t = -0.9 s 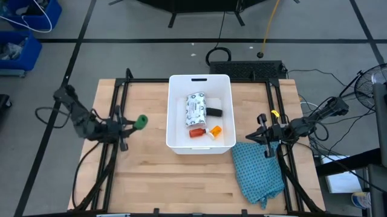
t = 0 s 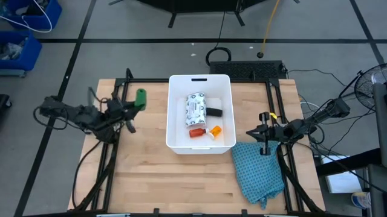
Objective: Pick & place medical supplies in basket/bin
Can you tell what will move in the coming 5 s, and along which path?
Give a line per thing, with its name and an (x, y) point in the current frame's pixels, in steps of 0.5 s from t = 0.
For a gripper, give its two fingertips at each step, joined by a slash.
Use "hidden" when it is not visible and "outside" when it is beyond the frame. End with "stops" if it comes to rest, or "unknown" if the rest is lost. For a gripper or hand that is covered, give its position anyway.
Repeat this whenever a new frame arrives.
green bandage roll: (140, 99) (186, 110) (198, 127) (197, 133) stops
robot's left gripper: (143, 102)/(144, 104) (184, 105)/(185, 108) (194, 129)/(195, 131) (193, 134)/(193, 136) (192, 118)/(192, 131) (173, 113)/(172, 116) (159, 120)/(159, 120) (154, 124)/(154, 124) stops

